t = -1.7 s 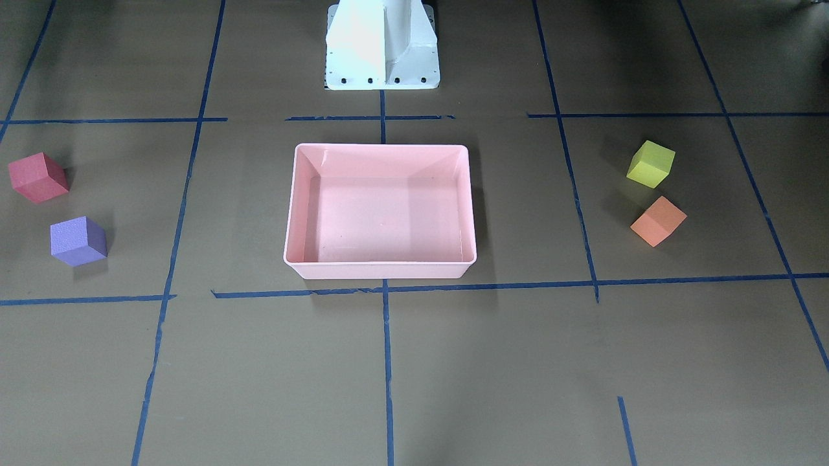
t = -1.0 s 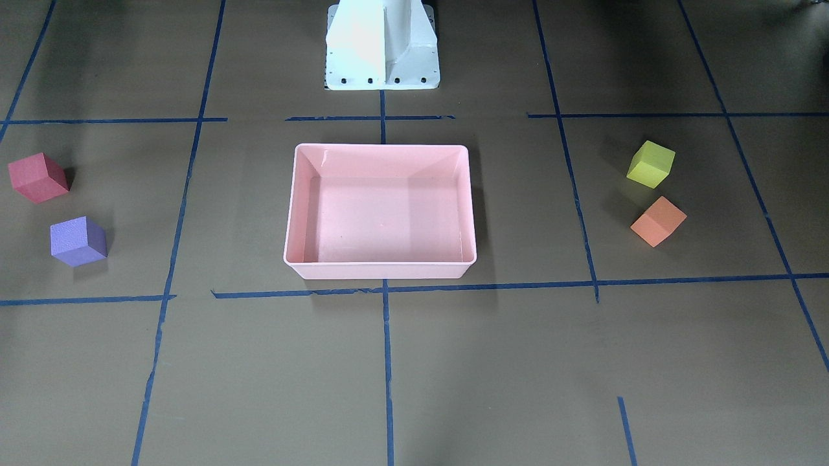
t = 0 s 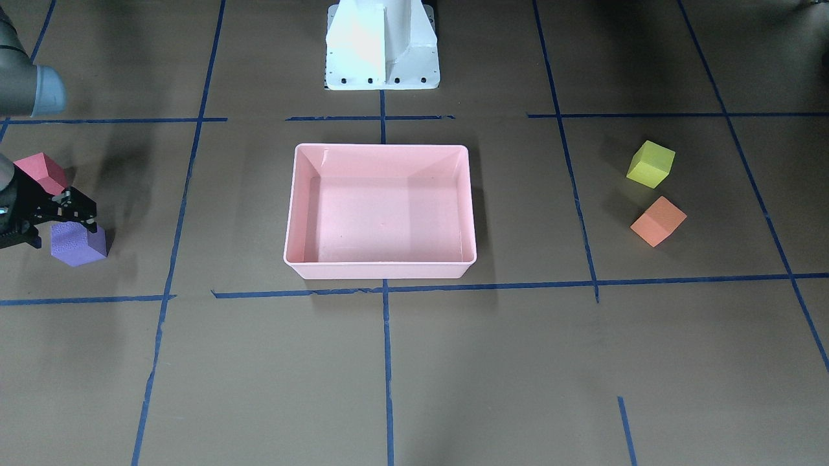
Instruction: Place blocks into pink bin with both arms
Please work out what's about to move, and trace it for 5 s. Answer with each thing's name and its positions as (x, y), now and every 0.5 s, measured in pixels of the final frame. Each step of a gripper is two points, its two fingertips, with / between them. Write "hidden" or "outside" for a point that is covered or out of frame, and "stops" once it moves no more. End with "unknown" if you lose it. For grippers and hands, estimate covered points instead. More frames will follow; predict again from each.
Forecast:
purple block: (78, 242) (78, 242) (109, 236) (205, 217) (301, 198) (340, 189) stops
robot's left gripper: outside outside outside outside outside outside/(809, 104) (817, 162)/(764, 142) (770, 207)/(719, 189) (718, 231)/(673, 208) (687, 230)/(646, 205) (685, 234)/(646, 209)
robot's right gripper: (92, 230)/(41, 244) (103, 233)/(54, 247) (111, 235)/(79, 245) (192, 243)/(160, 250) (316, 212)/(283, 213) (391, 171)/(360, 167) (397, 168)/(348, 165) (341, 175)/(288, 177) (318, 177)/(265, 181) (311, 178)/(258, 181) (307, 178)/(254, 181)

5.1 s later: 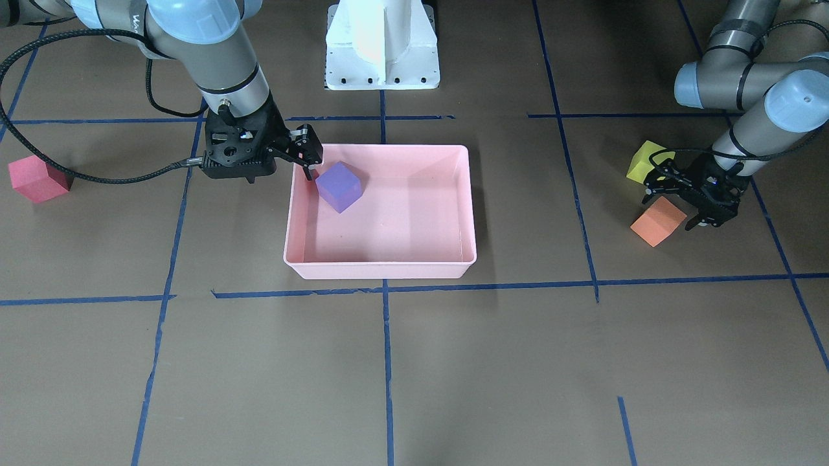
red block: (39, 177) (39, 177) (39, 177) (39, 177) (39, 177) (39, 177) (39, 177) (40, 178) (44, 180) (48, 182) (91, 182)
orange block: (658, 221) (656, 221) (641, 221) (619, 219) (546, 211) (440, 198) (393, 188) stops
robot's left gripper: (684, 234)/(645, 210) (672, 237)/(636, 214) (663, 233)/(638, 218) (649, 229)/(621, 216) (536, 211)/(505, 207) (436, 190)/(405, 189) (434, 184)/(384, 184) (433, 183)/(383, 183) (433, 183)/(383, 183) (434, 183)/(384, 183) (457, 180)/(408, 176)
robot's right gripper: (307, 179)/(253, 181) (305, 179)/(252, 182) (305, 175)/(252, 179) (257, 170)/(201, 179) (149, 166)/(89, 183) (73, 145)/(13, 164) (46, 152)/outside (49, 159)/(0, 175) (55, 165)/(7, 179) (64, 178)/(33, 189) (85, 176)/(53, 187)

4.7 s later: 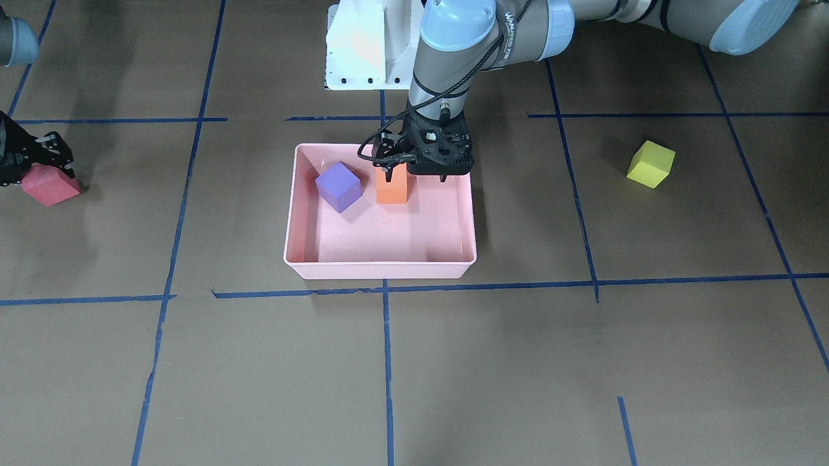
red block: (50, 183) (129, 181) (208, 180) (287, 179) (315, 206) (332, 227) (330, 225) stops
yellow block: (650, 164) (650, 164) (650, 164) (650, 164) (650, 164) (650, 164) (650, 164) (650, 164) (648, 164) (639, 162) (617, 166)
robot's left gripper: (438, 182)/(388, 181) (487, 184)/(439, 175) (570, 202)/(522, 182) (678, 194)/(629, 171) (711, 171)/(664, 151) (694, 171)/(650, 155) (680, 172)/(639, 157) (676, 173)/(635, 158) (669, 173)/(634, 160) (657, 170)/(631, 160) (639, 175)/(613, 163)
robot's right gripper: (71, 177)/(39, 189) (109, 179)/(77, 190) (190, 178)/(155, 186) (306, 174)/(272, 177) (358, 190)/(312, 190) (360, 190)/(311, 190) (354, 187)/(305, 187) (350, 187)/(302, 187) (350, 187)/(301, 187) (351, 183)/(302, 183) (345, 183)/(295, 184)

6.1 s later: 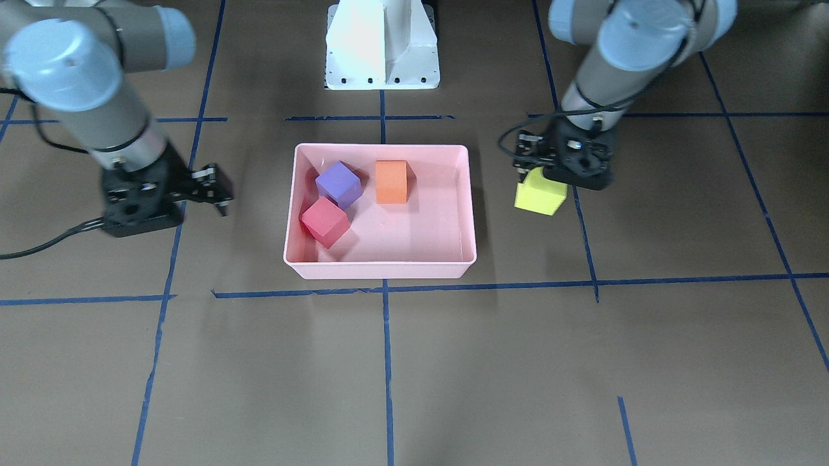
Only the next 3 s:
yellow block: (541, 192) (463, 207) (385, 223) stops
robot's left gripper: (513, 189)/(480, 183) (438, 195)/(398, 190) (462, 198)/(412, 190) (580, 220)/(529, 205) (774, 212)/(717, 197) outside outside
robot's right gripper: (172, 218)/(112, 232) (55, 209)/outside outside outside outside stops

